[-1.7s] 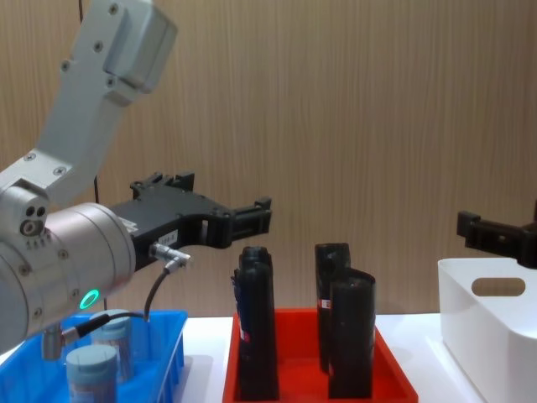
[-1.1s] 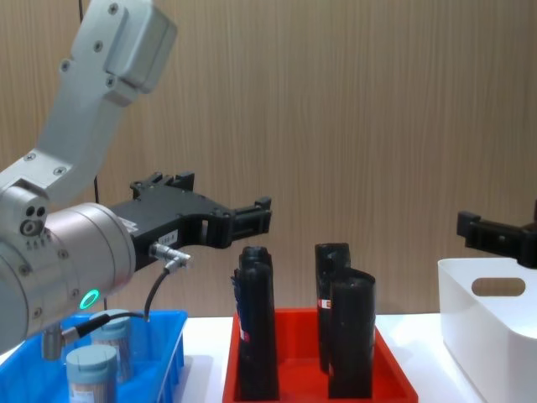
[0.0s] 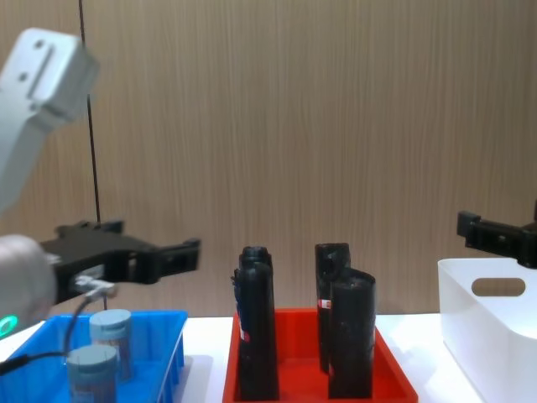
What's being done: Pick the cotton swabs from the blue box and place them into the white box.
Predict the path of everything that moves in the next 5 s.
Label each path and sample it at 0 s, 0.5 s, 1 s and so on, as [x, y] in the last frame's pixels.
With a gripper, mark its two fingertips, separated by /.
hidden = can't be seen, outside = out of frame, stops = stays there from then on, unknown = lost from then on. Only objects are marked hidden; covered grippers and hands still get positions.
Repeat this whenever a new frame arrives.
cotton swab jar with light blue lid: [92, 385] [92, 385] [92, 385] [92, 385] [92, 385] [92, 385] [92, 385] [93, 384] [88, 376] [72, 340] [74, 290]
left gripper: [120, 228]/[196, 248] [47, 277]/[120, 292] [12, 313]/[79, 324] [34, 329]/[90, 338] [57, 345]/[102, 353] [70, 356]/[108, 365] [76, 363]/[112, 372] [82, 360]/[115, 367] [80, 352]/[110, 358] [64, 315]/[96, 322] [64, 262]/[99, 273]

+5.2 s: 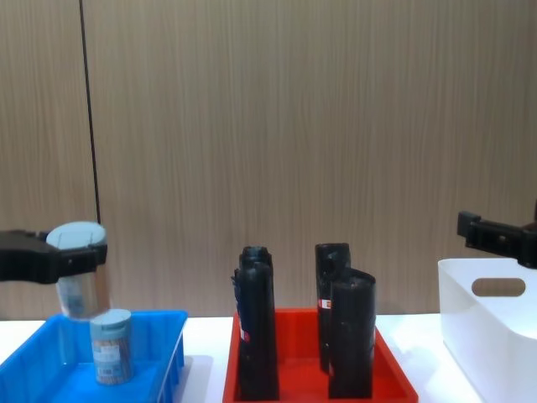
cotton swab jar with light blue lid: [81, 270] [122, 256] [172, 252] [214, 243] [243, 235] [244, 240] [246, 245] stops
left gripper: [70, 241]/[105, 254] [109, 227]/[141, 241] [157, 219]/[183, 233] [195, 209]/[218, 219] [221, 200]/[241, 207] [223, 204]/[243, 212] [225, 208]/[244, 216] stops
right gripper: [461, 223]/[535, 210] [461, 223]/[535, 210] [461, 223]/[535, 210] [461, 223]/[535, 210] [458, 223]/[533, 208] [442, 221]/[514, 199] [427, 220]/[495, 190] [402, 228]/[458, 191] [358, 250]/[403, 205] [306, 273]/[341, 224] [276, 284]/[308, 235]

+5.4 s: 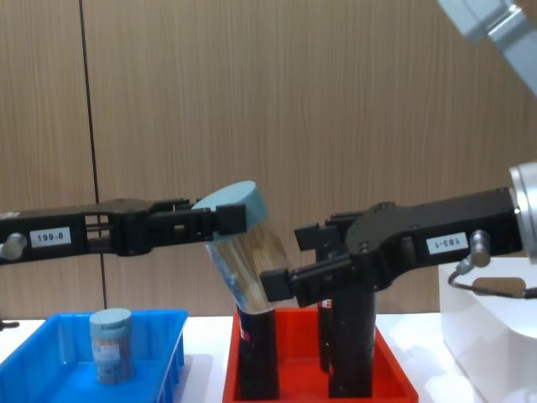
cotton swab jar with light blue lid: [247, 247] [247, 247] [247, 247] [247, 246] [250, 242] [261, 234] [272, 227] [360, 199] [447, 192] [515, 196] hidden
left gripper: [226, 209]/[245, 218] [226, 209]/[245, 218] [226, 209]/[245, 218] [226, 209]/[245, 218] [225, 208]/[244, 218] [219, 207]/[246, 220] [214, 207]/[247, 222] stops
right gripper: [264, 286]/[299, 239] [256, 302]/[292, 255] [245, 299]/[288, 253] [234, 292]/[283, 248] [235, 285]/[275, 250] [246, 276]/[285, 243] [258, 268]/[295, 236] [345, 235]/[381, 211] [430, 222]/[466, 202] [501, 229]/[533, 211] [520, 260]/[535, 239]

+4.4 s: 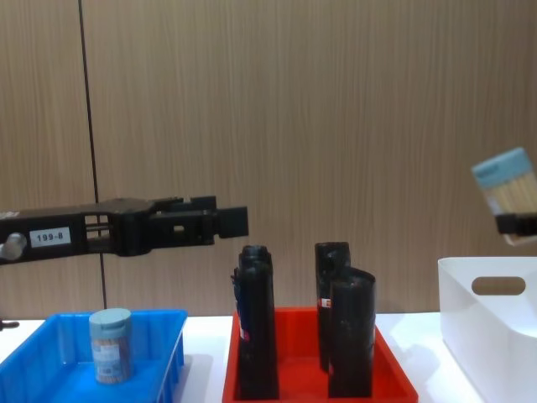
left gripper: [214, 207]/[247, 222] [214, 207]/[247, 222] [214, 207]/[247, 222] [219, 214]/[257, 231] [224, 223]/[274, 244] [221, 223]/[280, 246] [213, 212]/[280, 237] [201, 195]/[274, 221] [192, 183]/[269, 209] stops
right gripper: [498, 223]/[533, 205] [516, 254]/[535, 233] [534, 285]/[535, 262] [521, 286]/[535, 261] [490, 283]/[535, 259] [469, 268]/[531, 247] [461, 238]/[534, 222] [460, 227]/[535, 213] [460, 224]/[535, 210] [449, 233]/[523, 218] [418, 260]/[486, 244]

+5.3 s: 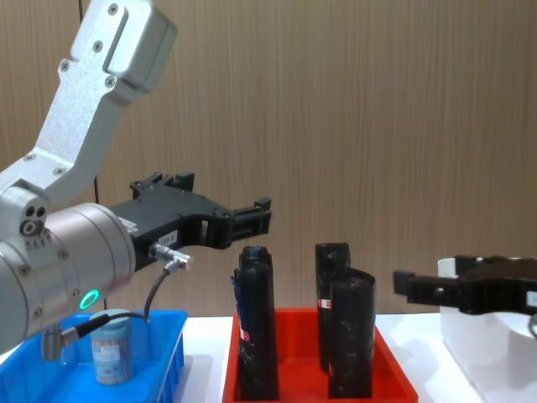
black garbage bag roll: [352, 334] [352, 334] [352, 334] [353, 333] [353, 331] [352, 319] [371, 275] [436, 210] hidden hidden hidden
right gripper: [396, 283]/[457, 265] [361, 303]/[417, 284] [341, 319]/[393, 299] [336, 317]/[380, 299] [330, 312]/[369, 297] [327, 290]/[371, 276] [349, 234]/[393, 222] [413, 172]/[458, 163] [458, 174]/[492, 165] [497, 191]/[517, 183] [528, 208]/[535, 199]

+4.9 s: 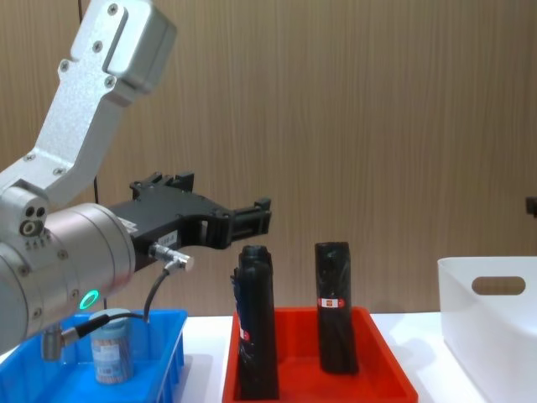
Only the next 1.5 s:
right gripper: [529, 206]/[535, 197] [524, 217]/[535, 207] [519, 220]/[535, 209] [500, 228]/[535, 216]

